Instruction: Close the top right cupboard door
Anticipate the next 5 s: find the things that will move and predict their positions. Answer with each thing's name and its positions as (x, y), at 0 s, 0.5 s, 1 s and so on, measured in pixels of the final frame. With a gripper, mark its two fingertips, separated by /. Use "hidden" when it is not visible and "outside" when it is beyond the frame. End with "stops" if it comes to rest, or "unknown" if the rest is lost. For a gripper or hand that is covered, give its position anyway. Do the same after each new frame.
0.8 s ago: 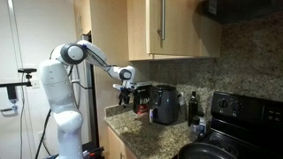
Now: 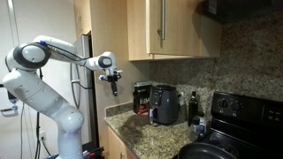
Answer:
gripper: (116, 96)/(115, 94) (115, 91)/(116, 89) (98, 85)/(103, 81) (98, 80)/(104, 74) (92, 68)/(101, 59) (89, 54)/(98, 42) (75, 41)/(84, 23) (84, 15)/outside (84, 8)/outside outside outside

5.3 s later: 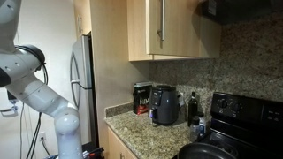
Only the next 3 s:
wooden cupboard door with metal handle: (173, 26) (173, 26) (173, 26) (169, 26) (164, 27) (165, 27) (169, 27)
gripper: outside outside outside outside (131, 17)/(147, 13) (127, 31)/(139, 24) (115, 28)/(124, 19)

